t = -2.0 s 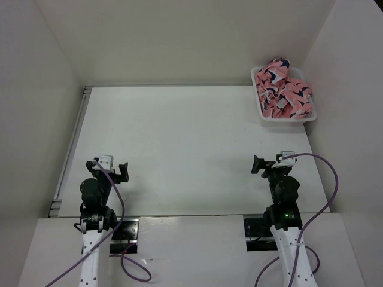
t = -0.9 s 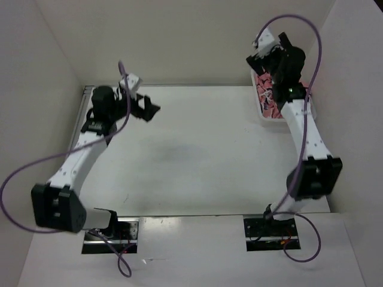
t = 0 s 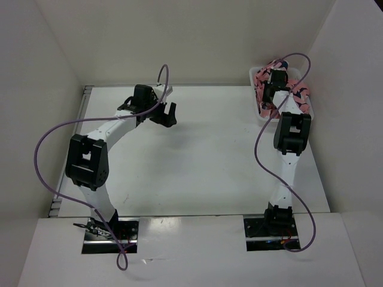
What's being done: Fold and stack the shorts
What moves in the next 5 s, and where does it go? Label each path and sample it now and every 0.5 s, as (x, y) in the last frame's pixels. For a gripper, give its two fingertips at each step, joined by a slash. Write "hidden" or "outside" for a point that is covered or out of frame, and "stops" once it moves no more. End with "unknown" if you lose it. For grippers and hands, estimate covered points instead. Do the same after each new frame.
pink shark-print shorts: (280, 92) (282, 84) (268, 39) (207, 117) (205, 118) (205, 118) (201, 118) (187, 120) (188, 128) stops
robot's left gripper: (162, 115)/(176, 122) (158, 109)/(174, 117) (140, 103)/(159, 111) (116, 108)/(136, 113) (131, 124)/(149, 129) (178, 136)/(190, 145) (184, 134)/(184, 134) (137, 70)/(152, 73) (157, 143)/(171, 151) (154, 171)/(164, 179) (159, 174)/(159, 174)
robot's right gripper: (266, 100)/(268, 100) (282, 71)/(282, 71) outside (216, 76)/(234, 75) (204, 108)/(219, 102) (217, 102)/(234, 98) (225, 107)/(225, 107) (215, 122)/(215, 122) (231, 141)/(231, 141) (232, 142)/(234, 141) (231, 151)/(239, 146)

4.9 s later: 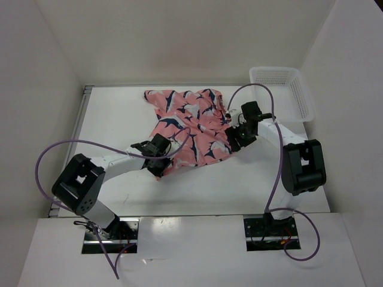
pink shark-print shorts: (190, 129) (188, 126) (188, 68) (181, 111) (175, 151) (188, 135) (192, 130) (193, 130) (188, 138) (181, 150) (179, 153)
robot's left gripper: (160, 174)/(160, 174) (154, 171)/(154, 171) (118, 54)/(118, 54) (118, 130)/(118, 130) (126, 131)/(126, 131) (162, 97)/(162, 97) (161, 80)/(172, 83) (149, 99)/(163, 103) (152, 127)/(152, 127) (130, 154)/(143, 156) (129, 140)/(142, 141)
robot's right gripper: (232, 151)/(242, 145) (229, 142)/(229, 142) (225, 46)/(225, 46) (225, 133)/(225, 133) (226, 159)/(226, 159) (237, 150)/(243, 147) (241, 125)/(256, 119) (223, 135)/(238, 128) (226, 134)/(240, 127) (213, 131)/(227, 122) (222, 130)/(234, 123)

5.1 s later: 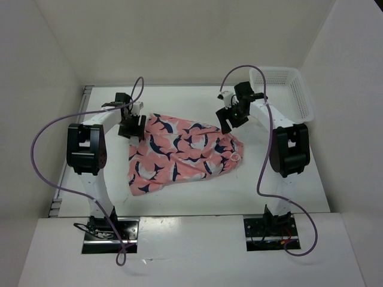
pink shark-print shorts: (179, 153) (179, 151) (180, 146) (183, 136) (190, 130) (194, 127) (195, 127) (193, 128) (189, 132) (188, 133) (184, 137)
robot's left gripper: (131, 138)/(144, 139) (137, 136)/(138, 136) (136, 128)/(136, 128) (154, 88)/(154, 88) (166, 101)/(166, 101) (155, 92)/(167, 95) (137, 123)/(153, 127) (145, 131)/(159, 136) (139, 143)/(154, 148) (139, 143)/(154, 148) (134, 148)/(150, 153)
robot's right gripper: (223, 133)/(234, 127) (223, 140)/(230, 135) (228, 132)/(228, 132) (239, 135)/(239, 135) (248, 132)/(248, 132) (242, 112)/(259, 107) (239, 135)/(255, 132) (235, 138)/(247, 141) (237, 136)/(248, 141) (238, 139)/(239, 140) (238, 134)/(238, 134)

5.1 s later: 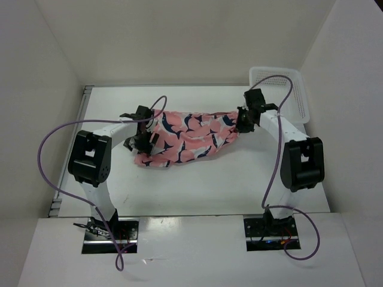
robot's left gripper: (132, 150)/(148, 156) (117, 133)/(135, 138) (137, 134)/(152, 137) (158, 132)/(161, 133) (158, 132)/(161, 133) (127, 124)/(140, 126) (158, 112)/(170, 116) (151, 128)/(162, 132) (147, 113)/(162, 118) (147, 145)/(160, 149) (151, 154)/(153, 155)
robot's right gripper: (235, 132)/(235, 132) (235, 126)/(235, 126) (234, 110)/(234, 110) (181, 122)/(181, 122) (152, 138)/(160, 130) (155, 140)/(165, 126) (193, 154)/(196, 149) (196, 160)/(196, 160) (185, 108)/(193, 103) (189, 116)/(199, 115) (194, 110)/(194, 110)

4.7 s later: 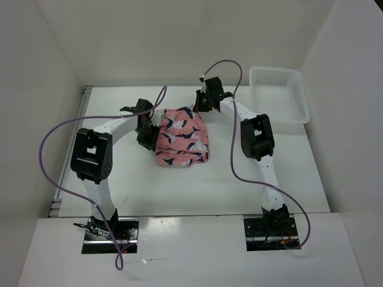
robot's left gripper: (151, 149)/(155, 150) (148, 142)/(157, 144) (156, 140)/(165, 142) (160, 145)/(160, 145) (156, 150)/(164, 152) (149, 119)/(163, 122) (160, 121)/(167, 123) (154, 112)/(166, 115) (127, 86)/(146, 90) (86, 129)/(108, 127) (88, 132)/(109, 131)
robot's right gripper: (193, 111)/(193, 111) (194, 110)/(194, 110) (194, 110)/(194, 110) (196, 110)/(196, 110) (192, 110)/(200, 111) (196, 108)/(205, 106) (197, 150)/(197, 150) (201, 153)/(202, 151) (226, 103)/(245, 93) (278, 112)/(300, 112) (272, 118)/(295, 118)

